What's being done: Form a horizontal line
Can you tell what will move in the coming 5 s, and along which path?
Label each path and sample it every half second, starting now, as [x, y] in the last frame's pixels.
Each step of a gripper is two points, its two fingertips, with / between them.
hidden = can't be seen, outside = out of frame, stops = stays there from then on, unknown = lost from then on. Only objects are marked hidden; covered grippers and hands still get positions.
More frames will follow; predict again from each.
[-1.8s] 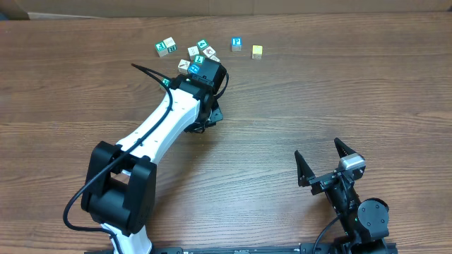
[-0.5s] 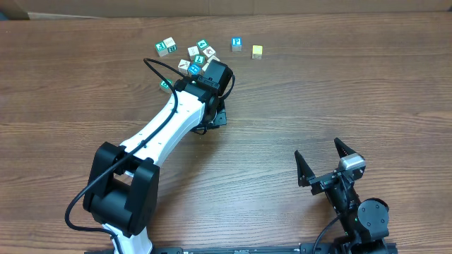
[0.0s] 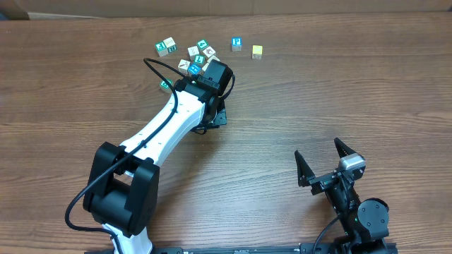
robot's left gripper: [206, 122]/[210, 122] [206, 124]/[210, 123] [207, 122]/[211, 122] [208, 125]/[212, 125] [208, 129]/[212, 128] [202, 131]/[216, 129] [200, 129]/[219, 128] [197, 89]/[226, 91] [177, 60]/[213, 64] [178, 44]/[206, 49] [186, 35]/[207, 41]

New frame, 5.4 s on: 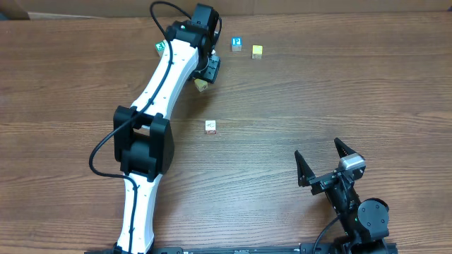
yellow and white block: [201, 84] [201, 84] [202, 85] [203, 85] [203, 89] [204, 92] [204, 96] stops
robot's left gripper: [192, 70]/[210, 76] [194, 79]/[211, 84] [197, 81]/[211, 85] [197, 76]/[213, 82] [202, 79]/[211, 82] [201, 88]/[212, 91] [200, 92]/[211, 95] stops

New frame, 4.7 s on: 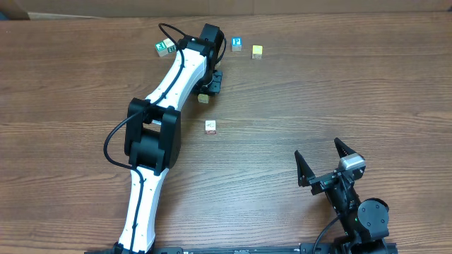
yellow and white block: [203, 97] [203, 98] hidden [231, 78] [234, 86] [239, 96] [241, 113] [239, 119] [239, 119] hidden hidden
robot's left gripper: [200, 92]/[210, 93] [201, 94]/[208, 95] [199, 71]/[206, 71] [225, 72]/[232, 71] [244, 85]/[251, 85] [235, 93]/[242, 93] [234, 111]/[241, 110] [234, 116]/[240, 115] [234, 116]/[241, 115] [234, 118]/[241, 117] [229, 124]/[234, 123]

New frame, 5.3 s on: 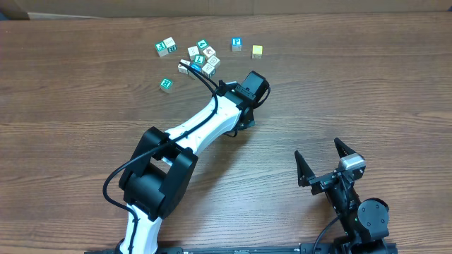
robot's left gripper: [229, 123]/[234, 121] [228, 123]/[234, 122] [226, 124]/[235, 122] [226, 124]/[235, 122] [226, 124]/[236, 122] [226, 130]/[237, 128] [227, 128]/[233, 127] [225, 121]/[231, 120] [224, 122]/[230, 122] [221, 123]/[232, 122] [217, 121]/[233, 120]

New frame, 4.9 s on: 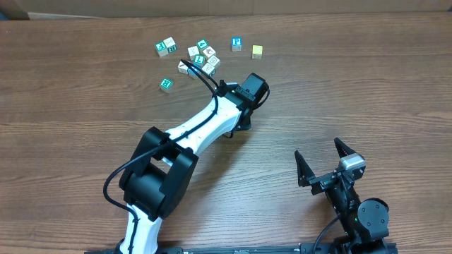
robot's left gripper: [218, 123]/[234, 121] [229, 100]/[232, 100] [240, 110]/[240, 110] [243, 117]/[243, 117] [243, 116]/[243, 116] [239, 122]/[239, 122] [237, 124]/[237, 124] [236, 125]/[236, 125] [234, 126]/[234, 126] stops

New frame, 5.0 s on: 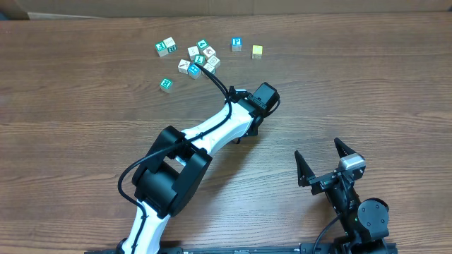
robot's left gripper: [232, 127]/[232, 127] [231, 128]/[231, 128] [229, 128]/[230, 128] [227, 128]/[228, 128] [224, 126]/[232, 126] [236, 117]/[237, 117] [198, 45]/[218, 45] [141, 62]/[163, 63] [152, 90]/[172, 93] [157, 81]/[171, 84] [163, 83]/[171, 84]

